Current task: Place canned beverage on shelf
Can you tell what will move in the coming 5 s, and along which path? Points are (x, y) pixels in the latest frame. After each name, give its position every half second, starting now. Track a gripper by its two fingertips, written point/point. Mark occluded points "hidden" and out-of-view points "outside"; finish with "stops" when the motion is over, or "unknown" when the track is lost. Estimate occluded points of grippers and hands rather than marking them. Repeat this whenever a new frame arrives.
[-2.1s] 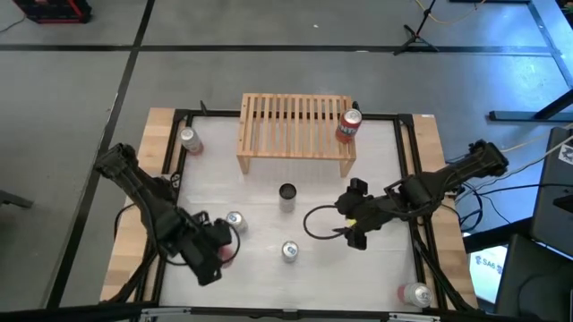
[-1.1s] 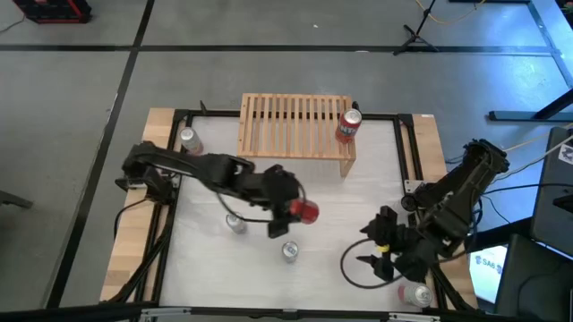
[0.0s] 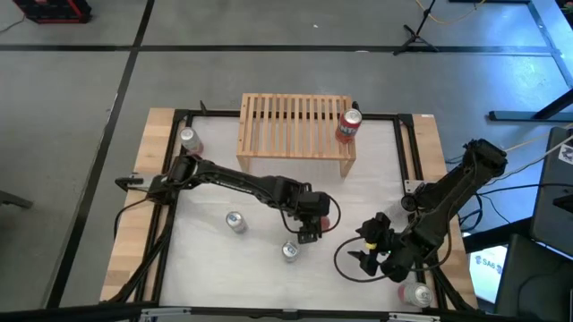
red soda can: (316, 220) (321, 219) (312, 230) hidden hidden (303, 233) (300, 232) (297, 230) stops
robot's left gripper: (314, 212)/(316, 229) (318, 209)/(320, 227) (311, 217)/(312, 234) (310, 219)/(310, 238) (310, 221)/(309, 240) (311, 221)/(310, 240) (307, 221)/(306, 240) (296, 219)/(295, 237) stops

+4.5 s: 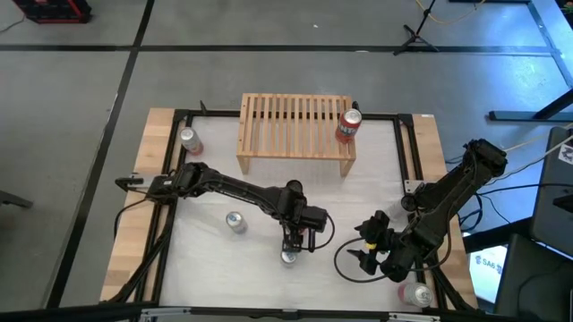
red soda can: (295, 227) (295, 227) (295, 227) (295, 227) (295, 227) hidden hidden hidden (343, 163) (345, 153) (347, 138)
robot's left gripper: (298, 217)/(297, 235) (298, 216)/(297, 236) (300, 215)/(299, 236) (278, 198)/(279, 221) (233, 199)/(235, 221) (223, 191)/(225, 213) stops
robot's right gripper: (348, 251)/(355, 230) (348, 251)/(355, 230) (347, 252)/(354, 232) (324, 248)/(330, 227) (297, 232)/(303, 211) (288, 230)/(298, 210) (291, 234)/(300, 216) (294, 226)/(301, 211) (329, 187)/(338, 171) (342, 152)/(351, 137) (346, 148)/(355, 133)

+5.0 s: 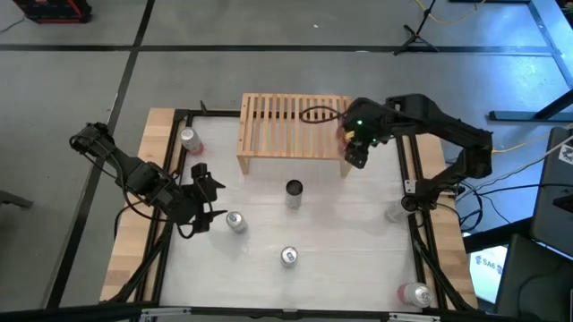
robot's right gripper: (346, 148)/(355, 133) (357, 152)/(366, 138) (347, 151)/(356, 137) (344, 145)/(352, 132) (342, 144)/(353, 125) (341, 142)/(352, 124) (348, 132)/(361, 114) (336, 150)/(345, 129) (321, 160)/(327, 138) (310, 178)/(316, 154) (300, 189)/(307, 163)

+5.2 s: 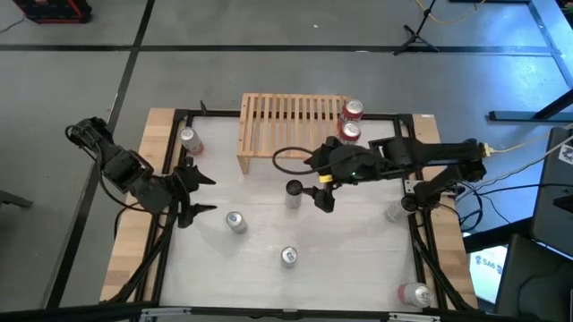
silver can with black top: (294, 194) (294, 194) (294, 194) (294, 194) (294, 194) (294, 194) (294, 194) (294, 194) (292, 195) (288, 197) (286, 185)
robot's right gripper: (298, 189)/(305, 163) (286, 196)/(293, 172) (286, 197)/(296, 174) (291, 198)/(301, 175) (292, 198)/(303, 178) (288, 195)/(300, 177) (290, 196)/(302, 178) (288, 198)/(300, 180) (291, 194)/(298, 183) (287, 196)/(293, 185) (285, 185)/(291, 172)

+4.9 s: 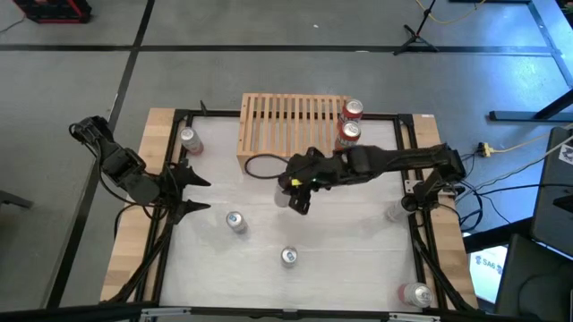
silver can with black top: (284, 191) (294, 161) (317, 125) (323, 113) stops
robot's right gripper: (284, 189)/(290, 175) (299, 158)/(305, 143) (319, 122)/(323, 108) (325, 111)/(327, 97) (323, 115)/(324, 103) (323, 116)/(324, 103) (324, 117)/(325, 102) (324, 110)/(328, 89) (321, 133)/(324, 113) (328, 189)/(338, 169) (359, 194)/(374, 180)

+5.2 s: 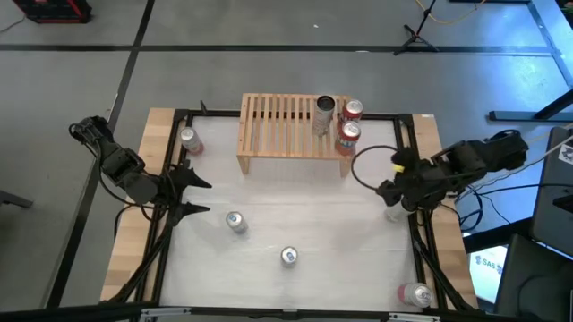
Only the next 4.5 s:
silver can with black top: (400, 209) (400, 209) (399, 209) (395, 211) (388, 213) (382, 215) (356, 218) (329, 222) (323, 224) (317, 225)
robot's right gripper: (377, 193)/(394, 183) (389, 204)/(408, 196) (393, 205)/(412, 196) (390, 204)/(408, 196) (393, 204)/(413, 197) (391, 210)/(403, 204) (356, 223)/(361, 213) (335, 227)/(335, 212) (323, 225)/(319, 211) (321, 229)/(317, 206)

